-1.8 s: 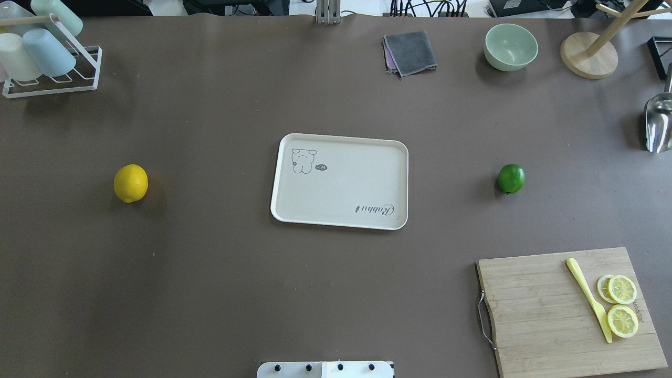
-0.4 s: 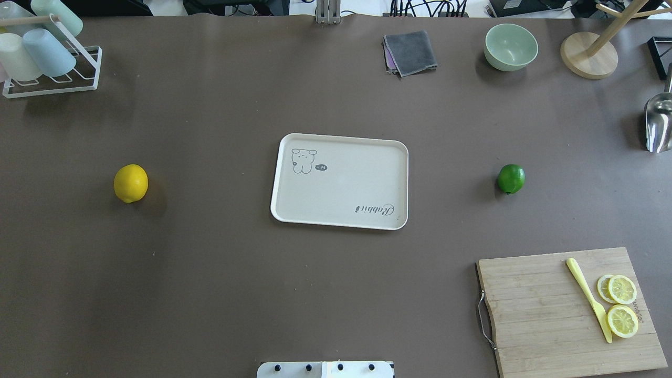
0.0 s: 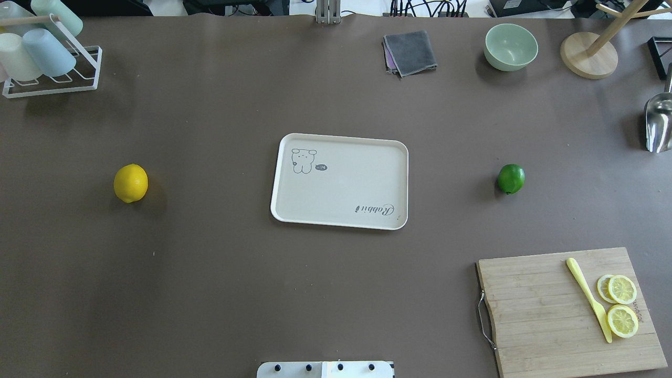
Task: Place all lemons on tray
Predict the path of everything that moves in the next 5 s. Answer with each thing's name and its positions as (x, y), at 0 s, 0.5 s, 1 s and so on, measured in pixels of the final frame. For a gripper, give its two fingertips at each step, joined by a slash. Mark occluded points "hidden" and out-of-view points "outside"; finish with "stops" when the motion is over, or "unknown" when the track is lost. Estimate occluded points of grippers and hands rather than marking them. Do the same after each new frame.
robot's left gripper: outside outside outside outside outside outside outside outside outside/(37, 94) (17, 99)/(54, 99) (18, 100)/(56, 99)
robot's right gripper: outside outside outside outside outside outside outside (666, 123)/outside (615, 134)/(650, 127) (551, 143)/(589, 142) (503, 159)/(541, 160)

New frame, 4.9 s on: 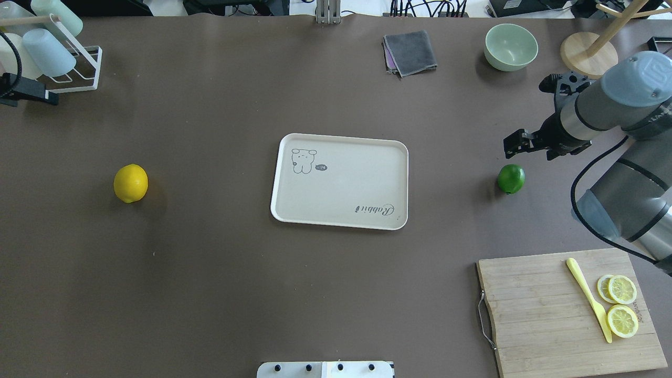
green lime: (510, 178) (510, 178) (510, 178) (510, 176) (509, 172) (509, 164) (501, 142) (479, 136) (464, 137) (457, 139) (453, 140)
robot's left gripper: (18, 100)/(56, 100) (19, 99)/(57, 98) (23, 100)/(61, 99) (41, 112)/(78, 112) (47, 118)/(83, 118) (63, 132)/(99, 133) (91, 151)/(128, 154) (101, 163)/(138, 166) (107, 170)/(144, 172) (113, 177)/(148, 180) (128, 179)/(154, 181)
robot's right gripper: (507, 155)/(545, 156) (497, 169)/(535, 170) (492, 177)/(530, 177) (491, 179)/(528, 179) (496, 181)/(519, 181) (493, 165)/(516, 166) (486, 143)/(509, 145) (460, 135)/(484, 137) (446, 139)/(470, 140) (440, 140)/(463, 142) (437, 140)/(461, 141)

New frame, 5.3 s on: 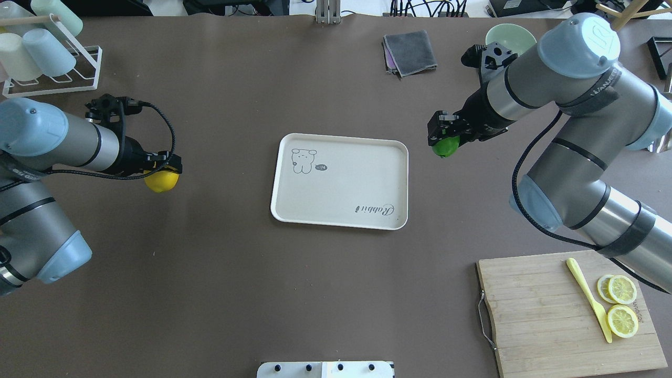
yellow lemon: (162, 173) (256, 162) (295, 175) (314, 180) (317, 180) (314, 180) (312, 181) stops
green lime: (445, 142) (420, 159) (397, 171) (382, 179) stops
robot's left gripper: (156, 169)/(182, 168) (247, 158)/(274, 153) (286, 173)/(312, 168) (292, 177)/(320, 173) (281, 156)/(319, 151) (202, 101)/(242, 108) (88, 75)/(129, 85) outside outside outside outside
robot's right gripper: (428, 143)/(451, 145) (403, 160)/(427, 160) (379, 173)/(402, 172) (363, 177)/(396, 175) (367, 158)/(405, 157) (440, 109)/(477, 106) (532, 106)/(568, 103) (638, 138)/outside outside outside outside

